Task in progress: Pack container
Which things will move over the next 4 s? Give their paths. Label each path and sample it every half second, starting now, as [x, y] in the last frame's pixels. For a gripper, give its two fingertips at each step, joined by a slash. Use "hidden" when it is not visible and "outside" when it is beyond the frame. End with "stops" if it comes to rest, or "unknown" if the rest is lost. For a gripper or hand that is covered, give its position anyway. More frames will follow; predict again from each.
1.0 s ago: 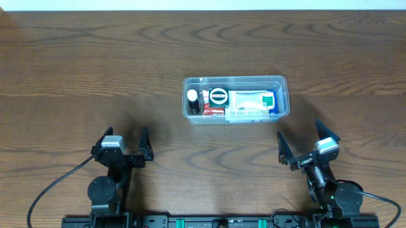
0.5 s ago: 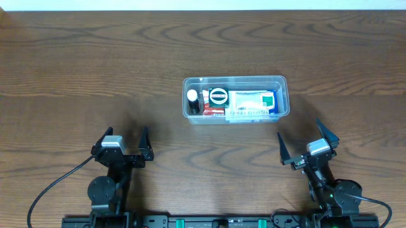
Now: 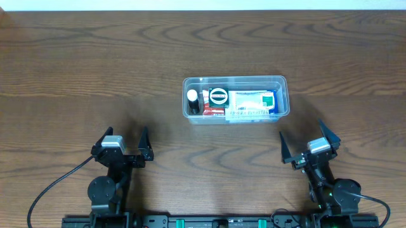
robot's right gripper: [282, 133]/[316, 121] [285, 132]/[320, 124] [294, 129]/[329, 124] stops

